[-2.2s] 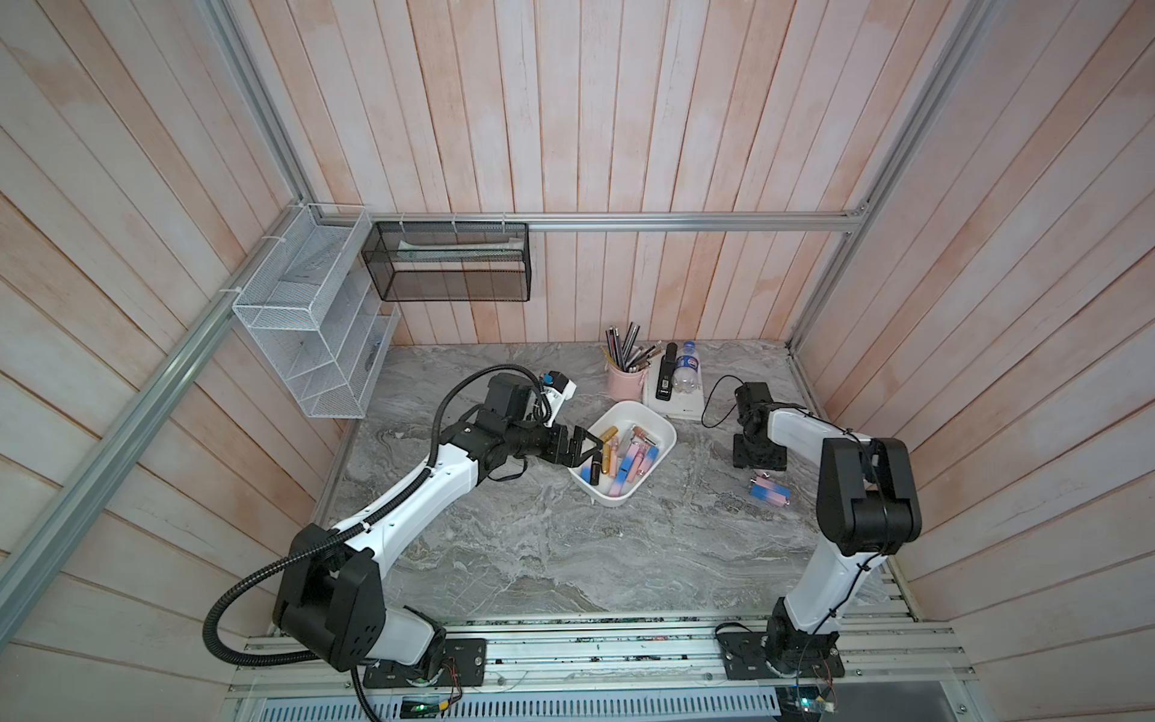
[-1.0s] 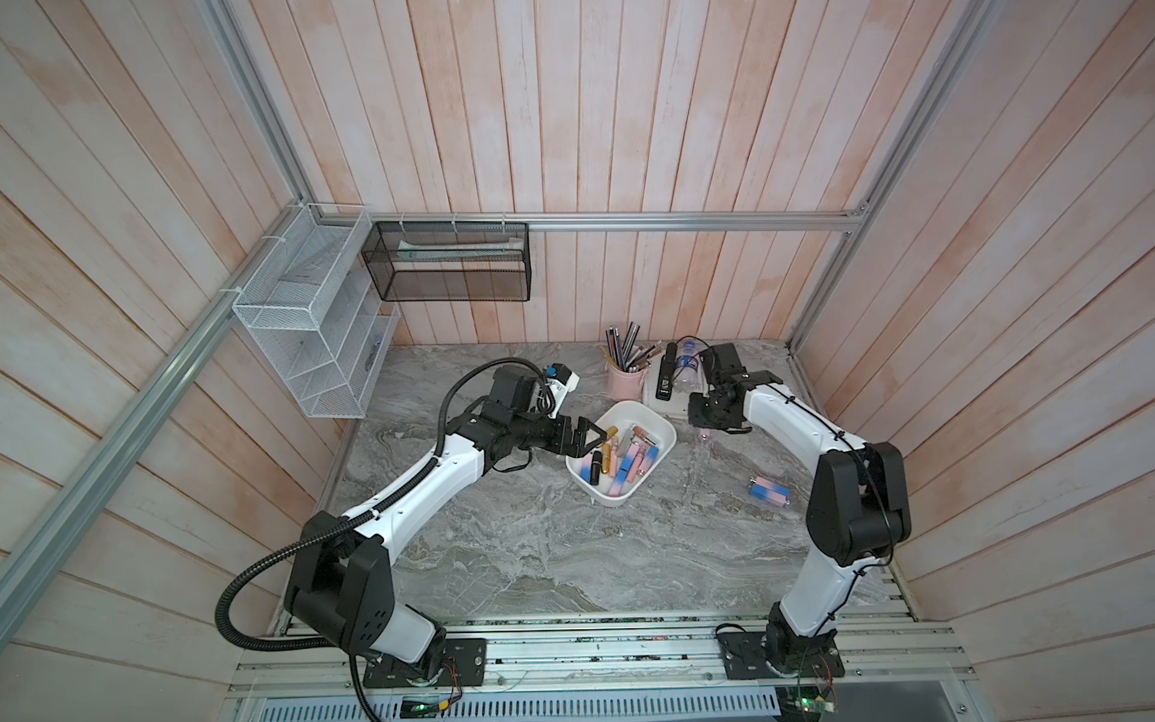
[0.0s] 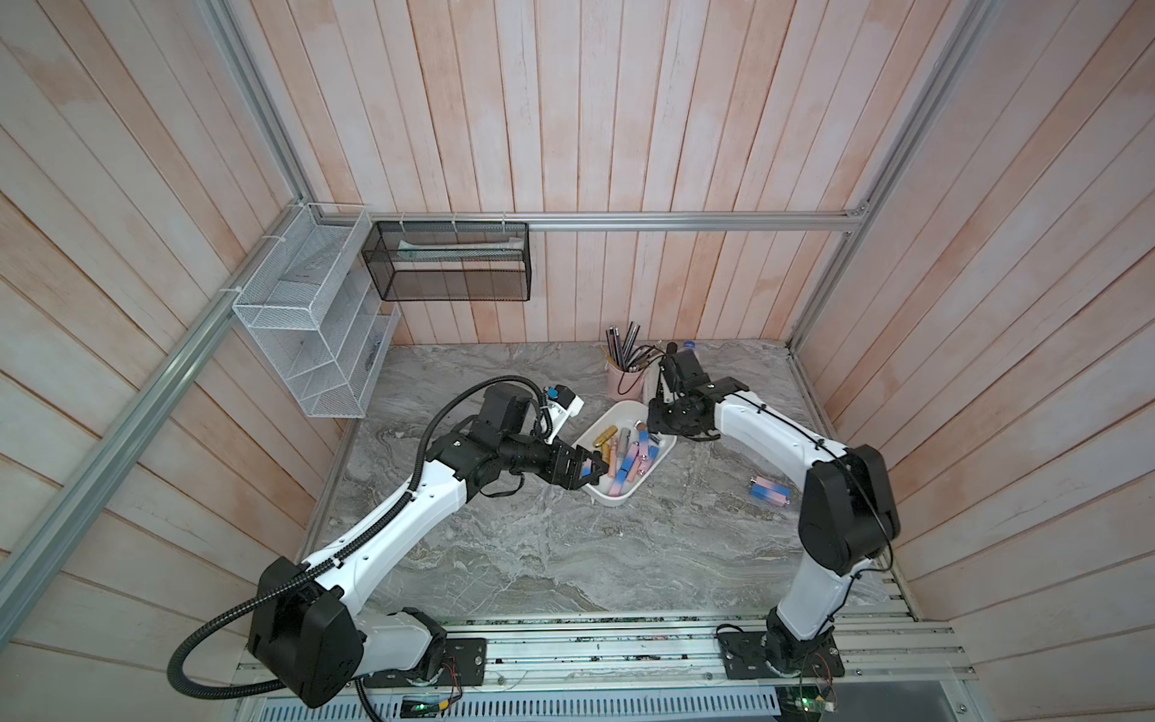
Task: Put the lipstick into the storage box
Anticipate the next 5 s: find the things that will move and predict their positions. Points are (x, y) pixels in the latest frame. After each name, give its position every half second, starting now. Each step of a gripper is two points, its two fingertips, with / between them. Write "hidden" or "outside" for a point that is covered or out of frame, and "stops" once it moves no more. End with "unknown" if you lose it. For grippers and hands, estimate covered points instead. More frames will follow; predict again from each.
blue and pink lipstick: (769, 495) (769, 495) (769, 495) (749, 489) (729, 483) (712, 478) (708, 473) (700, 468) (693, 459) (647, 423) (628, 448)
robot's left gripper: (577, 455)/(607, 470) (620, 477)/(649, 496) (625, 477)/(653, 497) (619, 480)/(648, 500) (618, 479)/(648, 499) (618, 474)/(648, 495) (615, 472)/(645, 494) (604, 463)/(634, 482) (598, 459)/(629, 479) (595, 454)/(626, 475) (589, 457)/(620, 478)
robot's right gripper: (649, 423)/(670, 425) (764, 486)/(791, 499) (781, 488)/(806, 509) (762, 483)/(783, 503) (733, 470)/(752, 487) (710, 468)/(729, 484) (699, 463)/(718, 479) (699, 459)/(706, 464) (695, 447)/(702, 451) (637, 412)/(645, 415) (616, 420)/(633, 425)

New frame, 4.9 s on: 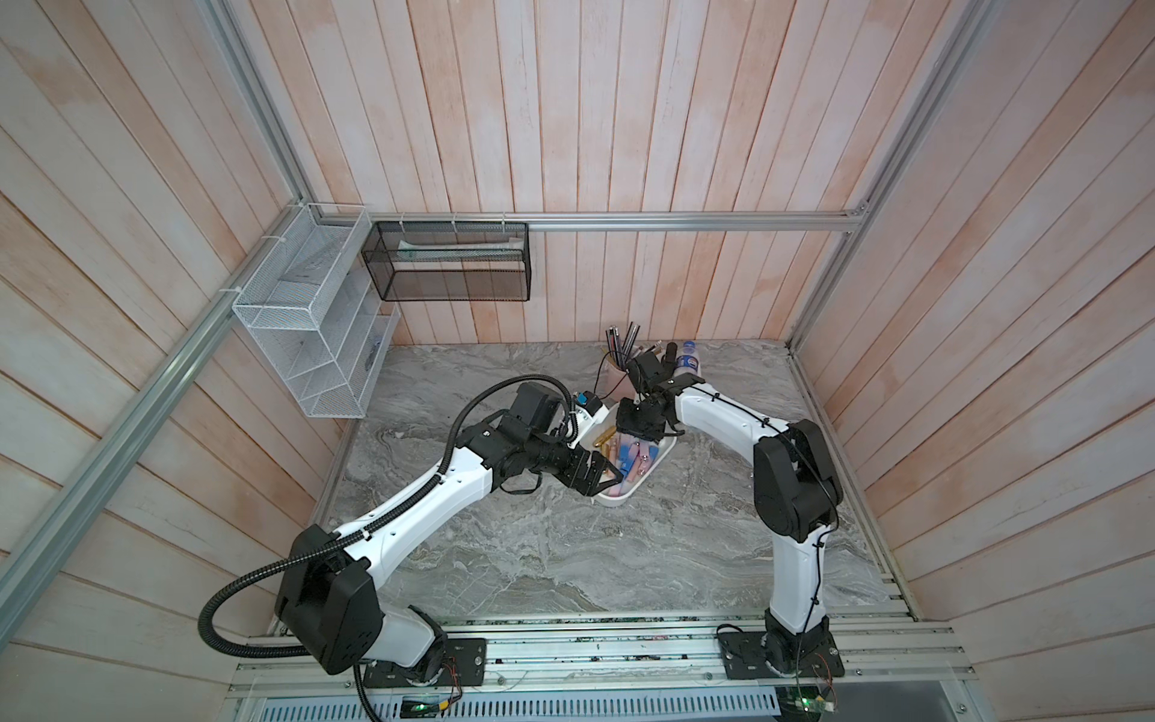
blue and pink lipstick: hidden (771, 482) (771, 482) (771, 482) (771, 480) (771, 474) (748, 461) (679, 443) (630, 447) (627, 457) (625, 463)
robot's left gripper: (590, 458)/(621, 479) (588, 459)/(619, 480) (594, 458)/(624, 479) (595, 460)/(625, 479) (601, 451)/(632, 468) (605, 447)/(636, 463) (603, 448)/(634, 464) (594, 450)/(626, 468) (582, 455)/(615, 475) (574, 457)/(609, 475) (488, 423)/(532, 423)
robot's right gripper: (617, 428)/(631, 433) (715, 429)/(738, 440) (771, 482)/(794, 505) (766, 476)/(785, 503) (764, 465)/(780, 492) (767, 471)/(773, 479) (754, 456)/(758, 463) (660, 420)/(667, 426) (610, 440)/(618, 444) (604, 432)/(620, 439) (725, 414)/(766, 432)

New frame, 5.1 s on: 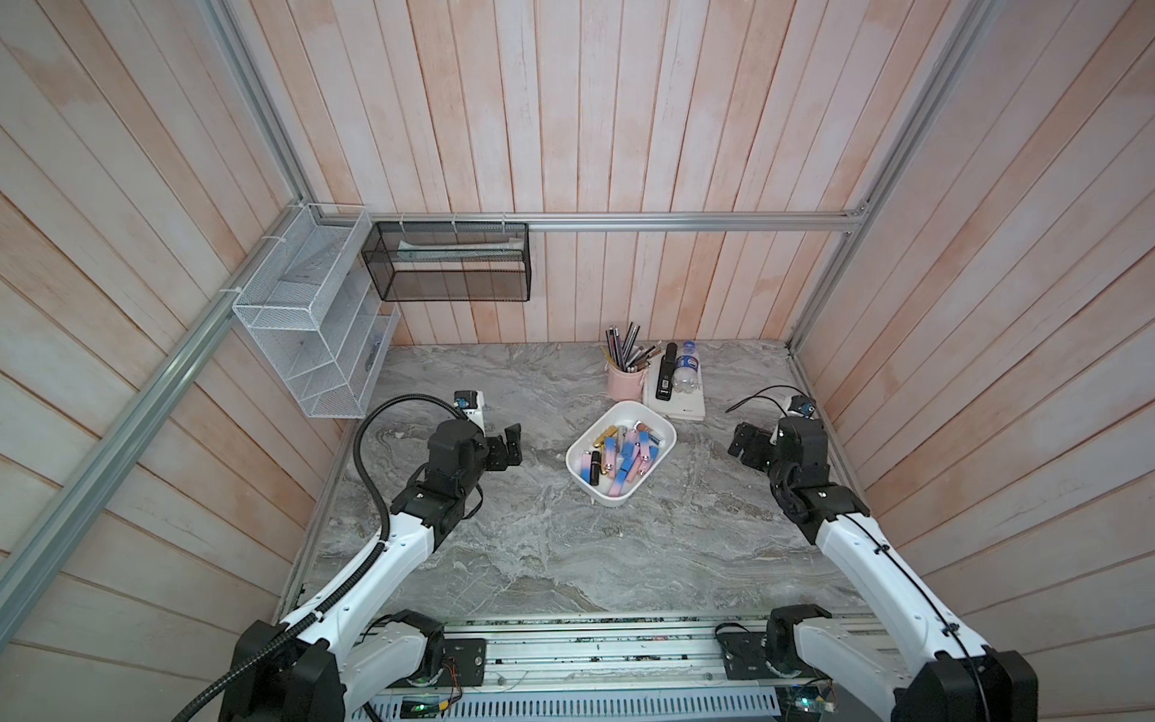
robot's left gripper: (474, 428)/(518, 427) (409, 446)/(456, 437) stops
robot's right gripper: (739, 427)/(783, 443) (773, 447)/(821, 463) (766, 444)/(809, 458) (740, 436)/(782, 441) stops

